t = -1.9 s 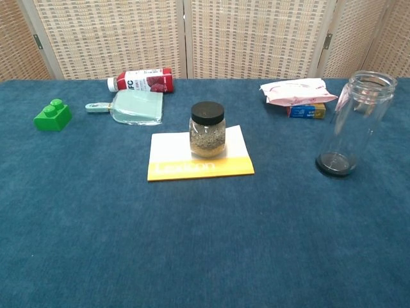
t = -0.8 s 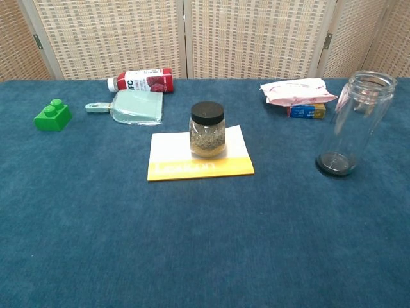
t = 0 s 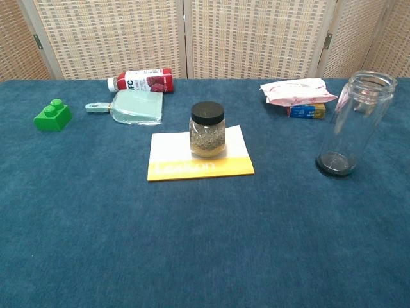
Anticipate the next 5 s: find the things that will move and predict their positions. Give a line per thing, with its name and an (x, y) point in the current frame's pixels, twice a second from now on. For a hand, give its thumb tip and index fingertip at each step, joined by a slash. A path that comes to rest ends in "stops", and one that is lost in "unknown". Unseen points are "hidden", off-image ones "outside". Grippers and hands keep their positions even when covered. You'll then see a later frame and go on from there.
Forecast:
metal tea strainer: hidden hidden hidden (400, 58) (375, 62) (374, 69) (375, 78) (372, 84) stops
right robot hand: outside outside outside (408, 44)/(405, 41) (379, 49)/(375, 47) (377, 57)/(374, 54) (379, 66)/(375, 63) (381, 71)/(358, 67) (392, 56)/(355, 36) outside outside

